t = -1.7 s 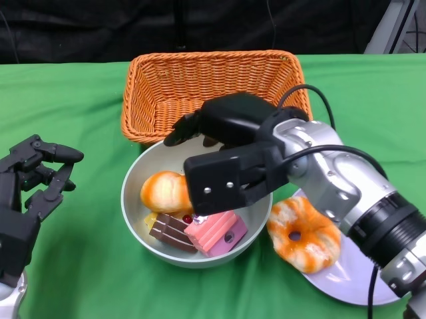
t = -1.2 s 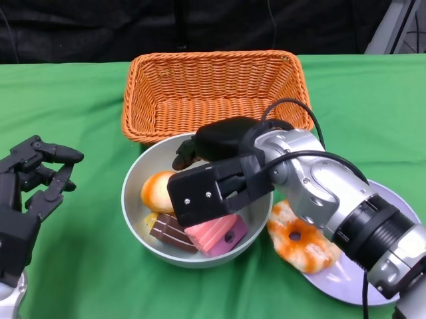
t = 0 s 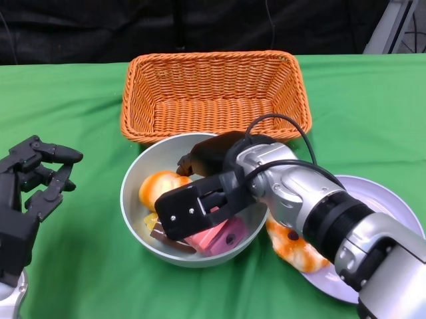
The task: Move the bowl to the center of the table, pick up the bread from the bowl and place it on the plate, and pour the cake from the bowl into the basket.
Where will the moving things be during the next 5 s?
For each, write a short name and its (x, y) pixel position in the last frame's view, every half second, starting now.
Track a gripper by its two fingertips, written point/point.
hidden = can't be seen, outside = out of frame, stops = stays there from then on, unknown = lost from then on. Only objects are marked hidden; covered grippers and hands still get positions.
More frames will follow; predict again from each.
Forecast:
croissant bread: (176, 193) (176, 195) (177, 190) (179, 175) (180, 161) (190, 155) (204, 156) (219, 156) (259, 150) (307, 148) (351, 171)
salmon pink cake slice: (208, 229) (207, 230) (207, 228) (207, 223) (206, 219) stops
magenta pink cake slice: (224, 238) (225, 238) (225, 236) (224, 233) (223, 230) stops
left gripper: (71, 165)/(81, 156) (70, 164)/(81, 156) (70, 164)/(81, 156) (70, 165)/(81, 156) (70, 165)/(81, 157) (69, 165)/(81, 157) (68, 165)/(80, 157) (67, 165)/(79, 157) (66, 163)/(77, 156) (64, 162)/(74, 155) (63, 162)/(73, 154)
right gripper: (196, 210)/(181, 173) (196, 211)/(180, 175) (197, 205)/(182, 171) (200, 191)/(187, 158) (203, 176)/(192, 144) (214, 172)/(203, 139) (231, 174)/(219, 139) (248, 176)/(234, 138) (287, 177)/(276, 136) (331, 181)/(325, 139) (374, 200)/(365, 162)

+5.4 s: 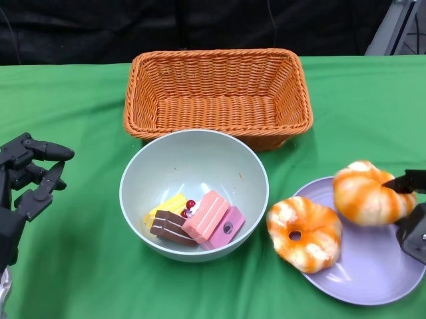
croissant bread: (372, 194) (374, 213) (375, 229) stops
left gripper: (63, 162)/(73, 154) (62, 162)/(72, 154) (61, 160)/(72, 152) (62, 159)/(73, 152) (66, 159)/(77, 152) (72, 166)/(84, 158) (79, 172)/(91, 165) (85, 178)/(98, 172) (94, 217)/(111, 167) (86, 233)/(116, 167) (88, 250)/(142, 213)
right gripper: (395, 219)/(383, 185) (398, 232)/(388, 201) (399, 245)/(390, 210) (398, 245)/(391, 195) (396, 237)/(367, 165) (371, 210)/(347, 149) (345, 184)/(328, 132) (319, 157)/(308, 115) (324, 158)/(317, 148) (319, 157)/(315, 145) (320, 156)/(317, 144)

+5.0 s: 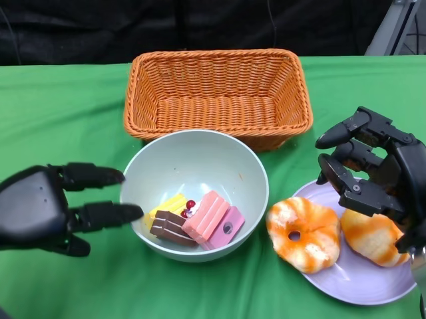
pale green bowl: (194, 195) (194, 195) (194, 195) (193, 195) (193, 194) (194, 194) (190, 193) (190, 191) (198, 189) (202, 186) (198, 180)
chocolate cake slice: (176, 227) (176, 227) (176, 228) (175, 228) (176, 230) (177, 233) (177, 229) (178, 224) (184, 219) (186, 216) (180, 214)
salmon pink cake slice: (206, 217) (206, 217) (206, 217) (205, 216) (204, 215) (204, 215) (201, 213) (202, 209) (208, 204) (211, 200) (206, 193)
magenta pink cake slice: (222, 229) (222, 229) (222, 229) (222, 228) (222, 226) (224, 226) (222, 224) (223, 220) (228, 217) (230, 214) (222, 207)
yellow cake slice: (166, 211) (166, 211) (166, 211) (166, 211) (168, 210) (174, 207) (177, 200) (181, 193) (187, 189) (189, 186) (182, 180)
left gripper: (88, 250)/(142, 213) (106, 257)/(160, 227) (113, 257)/(164, 232) (115, 256)/(163, 233) (120, 255)/(165, 234) (131, 252)/(166, 238) (126, 246)/(165, 234) (126, 242)/(166, 232) (143, 242)/(171, 234) (153, 242)/(174, 233) (149, 233)/(167, 217)
right gripper: (320, 156)/(317, 144) (319, 160)/(315, 148) (312, 172)/(306, 160) (307, 177)/(302, 165) (298, 179)/(294, 167) (296, 179)/(290, 165) (299, 173)/(295, 160) (304, 168)/(301, 156) (310, 163)/(307, 152) (312, 162)/(309, 152) (310, 166)/(308, 155)

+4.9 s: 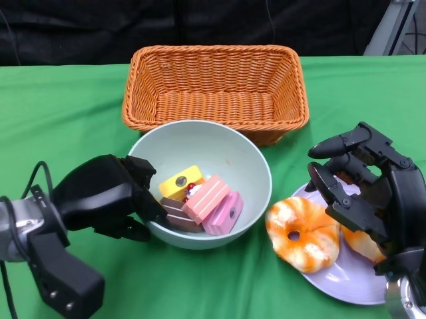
pale green bowl: (198, 185) (199, 163) (199, 141) (199, 119) (225, 85) (239, 50) (251, 31) (260, 30) (260, 30) (266, 24) (274, 19)
chocolate cake slice: (180, 214) hidden hidden hidden hidden hidden hidden hidden hidden hidden (205, 90)
salmon pink cake slice: (206, 199) (206, 171) (207, 144) (208, 117) (235, 92) hidden hidden hidden hidden hidden (248, 89)
magenta pink cake slice: (222, 213) (220, 183) (218, 152) (216, 121) hidden hidden hidden hidden hidden hidden (210, 108)
yellow cake slice: (182, 183) (182, 165) (182, 146) (182, 127) hidden hidden hidden hidden hidden hidden (222, 110)
left gripper: (148, 237)/(167, 223) (153, 214)/(168, 192) (158, 192)/(168, 161) (164, 169)/(169, 131) (197, 131)/(198, 88) (228, 92)/(224, 45) (250, 55)/(236, 13) (260, 25)/(230, 0) (257, 9)/(221, 0) (253, 0)/(216, 0) (249, 0)/(216, 0)
right gripper: (311, 165)/(309, 154) (305, 169)/(303, 158) (300, 174)/(297, 163) (294, 178)/(292, 167) (272, 202)/(268, 192) (260, 218)/(255, 209) (252, 226)/(248, 217) (246, 230)/(244, 223) (243, 233)/(240, 227) (240, 235)/(237, 230) (239, 237)/(235, 232)

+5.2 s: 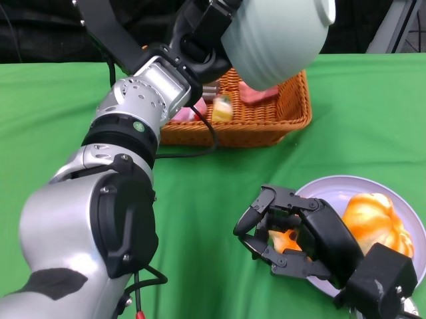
pale green bowl: (275, 20) (269, 20) (269, 16) (253, 16) (224, 19) (193, 46) (157, 95) (136, 150) (125, 209) (140, 216) (155, 223)
yellow cake slice: (222, 110) (240, 114) stops
left gripper: (248, 0)/(216, 0) (240, 0)/(210, 0) (260, 5)/(226, 0) (246, 24)/(223, 3) (208, 53)/(206, 8) (162, 100)/(173, 59) (118, 165)/(131, 140) (93, 227)/(105, 210) (79, 286)/(91, 271) (93, 289)/(105, 275) (108, 291)/(120, 279)
right gripper: (239, 237)/(234, 233) (240, 239)/(235, 235) (240, 240)/(235, 236) (242, 237)/(237, 233) (246, 232)/(240, 227) (248, 224)/(243, 219) (249, 219)/(245, 214) (250, 215)/(248, 210) (252, 210)/(250, 205) stops

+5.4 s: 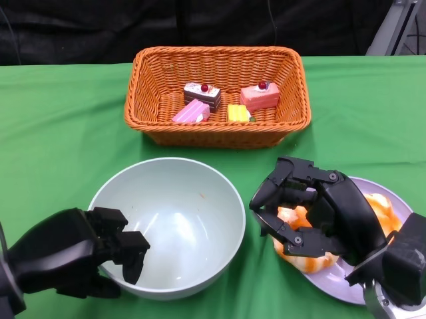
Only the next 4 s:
pale green bowl: (166, 228) (169, 222) (171, 218) stops
left gripper: (119, 292)/(132, 282) (114, 298)/(152, 259) (104, 290)/(162, 228) (83, 234)/(136, 179) (100, 192)/(112, 181) (78, 176)/(82, 169) (64, 166)/(63, 162) (65, 169)/(64, 165) (67, 174)/(67, 170)
right gripper: (254, 211)/(251, 207) (252, 211)/(249, 207) (251, 211)/(248, 207) (259, 209)/(257, 205) (304, 193)/(299, 186) (357, 169)/(352, 162) (386, 157)/(380, 149) (379, 159)/(374, 152) (375, 161)/(371, 154)

